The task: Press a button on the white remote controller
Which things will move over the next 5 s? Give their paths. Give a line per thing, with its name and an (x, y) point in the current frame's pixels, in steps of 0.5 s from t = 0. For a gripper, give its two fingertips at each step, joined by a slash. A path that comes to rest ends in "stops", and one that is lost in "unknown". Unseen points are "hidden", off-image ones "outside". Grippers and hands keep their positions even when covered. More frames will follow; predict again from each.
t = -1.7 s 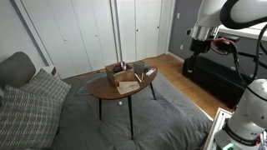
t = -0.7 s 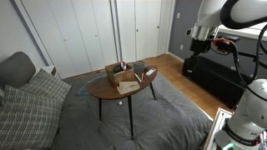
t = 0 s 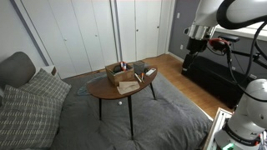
gripper: (188, 69)/(183, 74) (176, 64)/(167, 66) (177, 61)/(166, 60) (177, 60)/(166, 57) (175, 60)/(164, 57) (171, 60)/(160, 57) (160, 64)/(153, 62) (155, 67)/(154, 67) (154, 71)/(154, 71) stops

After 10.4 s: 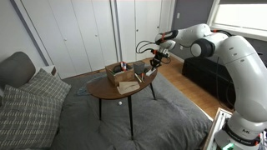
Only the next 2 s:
gripper: (152, 71)/(152, 71) (152, 69)/(152, 69) (153, 69)/(152, 68) (158, 69)/(153, 67) (165, 69)/(157, 67)

